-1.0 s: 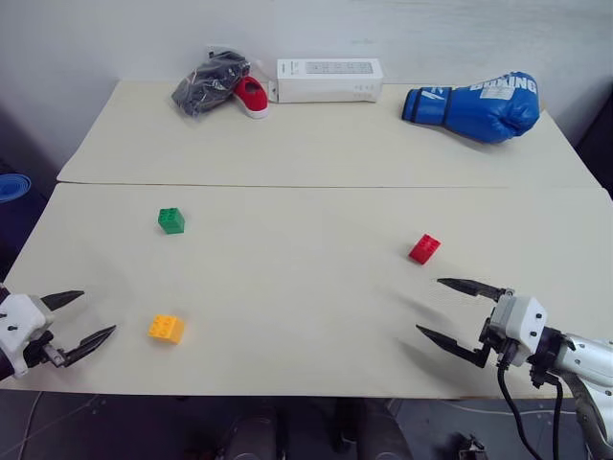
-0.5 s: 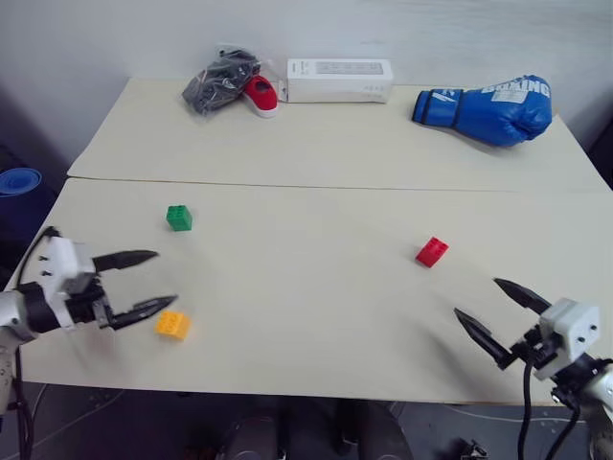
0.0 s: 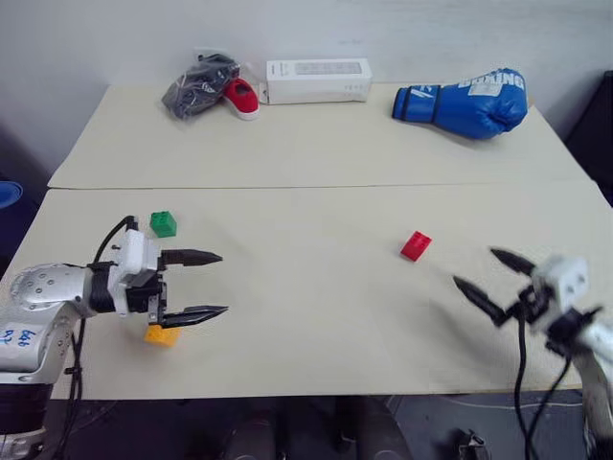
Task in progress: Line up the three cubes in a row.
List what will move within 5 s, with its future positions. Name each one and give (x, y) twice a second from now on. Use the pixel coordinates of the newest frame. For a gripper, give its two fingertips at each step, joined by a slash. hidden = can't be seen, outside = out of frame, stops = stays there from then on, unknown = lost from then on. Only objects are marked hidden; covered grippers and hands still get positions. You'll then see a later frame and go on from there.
red toy brick: (416, 246) (427, 249) (414, 262) (389, 295) (386, 294) (390, 294) stops
green toy brick: (163, 224) (174, 219) (171, 220) (171, 220) (170, 221) (176, 218) (176, 218) (181, 217) (178, 207) (276, 260) (323, 289)
yellow toy brick: (163, 333) (168, 327) (166, 328) (166, 328) (165, 329) (170, 325) (170, 326) (173, 323) (170, 324) (172, 324) hidden
left gripper: (223, 259)/(229, 308) (232, 264)/(239, 312) (230, 261)/(238, 310) (236, 262)/(242, 311) (148, 247)/(174, 286) (39, 278)/(88, 282) (159, 208)/(182, 204) (165, 211)/(205, 212) (163, 204)/(194, 202) (281, 254)/(290, 270) (333, 271)/(334, 299)
right gripper: (489, 248)/(452, 276) (429, 221)/(409, 247) (397, 253)/(396, 272) (371, 287)/(374, 308) (393, 238)/(393, 287) (450, 233)/(428, 275) (437, 221)/(414, 264) (437, 233)/(414, 274) (437, 235)/(415, 276) (466, 257)/(443, 303) (473, 272)/(450, 320)

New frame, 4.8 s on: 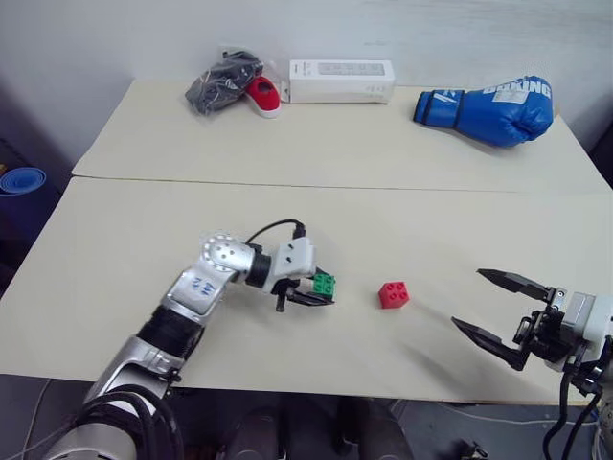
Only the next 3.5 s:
green toy brick: (324, 287) (323, 292) (320, 296) stops
yellow toy brick: hidden hidden (171, 324) (172, 323) (173, 326) (178, 325) (223, 294) (227, 288)
left gripper: (334, 279)/(335, 302) (331, 259)/(331, 294) (292, 243)/(294, 287) (110, 277)/(128, 313) (148, 299)/(156, 329) (184, 312)/(182, 336) (230, 282)/(227, 306) (237, 270)/(230, 305)
right gripper: (476, 270)/(451, 317) (469, 275)/(447, 323) (454, 276)/(437, 326) (401, 277)/(395, 336) (404, 283)/(398, 342) (409, 290)/(401, 347) (422, 272)/(411, 327) (419, 262)/(403, 315)

